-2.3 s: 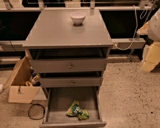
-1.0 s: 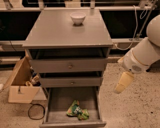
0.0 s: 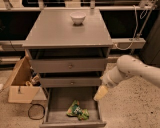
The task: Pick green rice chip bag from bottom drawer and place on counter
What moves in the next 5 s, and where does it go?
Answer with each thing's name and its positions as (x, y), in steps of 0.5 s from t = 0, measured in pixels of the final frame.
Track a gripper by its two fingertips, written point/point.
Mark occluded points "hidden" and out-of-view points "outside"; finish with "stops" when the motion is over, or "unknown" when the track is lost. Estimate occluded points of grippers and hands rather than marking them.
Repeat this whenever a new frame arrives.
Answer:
green rice chip bag: (78, 111) (78, 111) (78, 111) (78, 111) (78, 111) (78, 111) (78, 111) (78, 111) (78, 111) (78, 110) (77, 108)
robot gripper: (95, 100)/(95, 96) (91, 103)/(91, 100) (90, 105)/(90, 102) (87, 109)/(87, 106) (84, 112)/(84, 109) (81, 113)/(81, 109) (81, 114)/(81, 110) (79, 114)/(79, 110) (77, 115)/(76, 110) (75, 114)/(75, 109) (76, 110)/(76, 106)

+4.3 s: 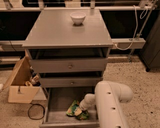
green rice chip bag: (78, 111) (77, 108) (77, 106) (78, 103) (79, 101) (79, 97) (75, 89) (73, 81) (73, 80) (70, 69) (70, 54)
robot gripper: (75, 115)/(75, 111) (76, 111)/(76, 107) (76, 108)/(77, 103) (77, 105)/(78, 100) (79, 103)/(80, 98) (79, 99)/(80, 94) (76, 92)/(77, 86) (74, 85)/(75, 78) (74, 83)/(75, 77) (70, 73)/(72, 66) (70, 57)/(71, 50)

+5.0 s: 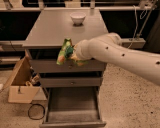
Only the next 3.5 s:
green rice chip bag: (70, 54) (67, 33) (63, 25) (61, 25) (62, 26) (62, 26) (63, 27) (64, 29)
robot gripper: (70, 57)/(71, 50) (65, 36)/(66, 29) (60, 28)/(62, 21) (58, 28)/(59, 22) (59, 28)/(60, 23) (60, 28)/(61, 22) (60, 31)/(62, 23) (60, 34)/(64, 24)

